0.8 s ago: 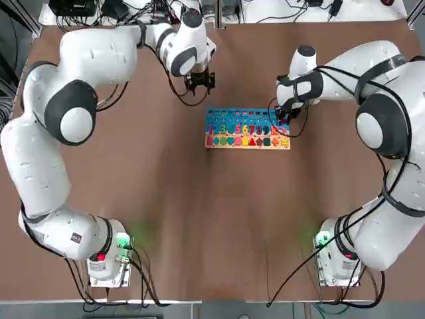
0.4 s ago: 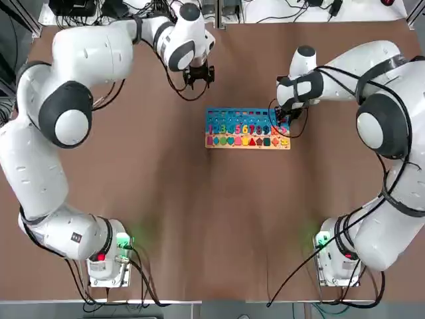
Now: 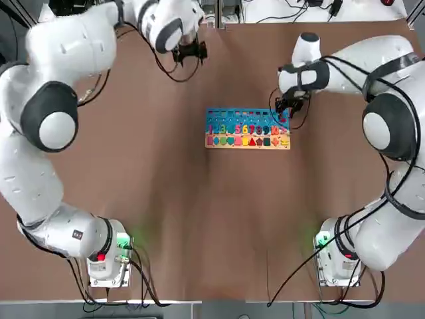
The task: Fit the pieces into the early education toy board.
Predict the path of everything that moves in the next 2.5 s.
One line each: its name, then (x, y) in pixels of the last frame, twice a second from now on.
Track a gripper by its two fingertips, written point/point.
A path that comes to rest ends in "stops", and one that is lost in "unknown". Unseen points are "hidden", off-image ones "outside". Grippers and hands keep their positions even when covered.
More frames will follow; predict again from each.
left gripper: (183, 68)/(203, 65) (145, 35)/(167, 29) outside outside outside outside
right gripper: (279, 119)/(291, 118) (284, 90)/(303, 91) (306, 57)/(325, 62) (323, 43)/(344, 47) (339, 28)/(362, 32) (356, 14)/(381, 17)

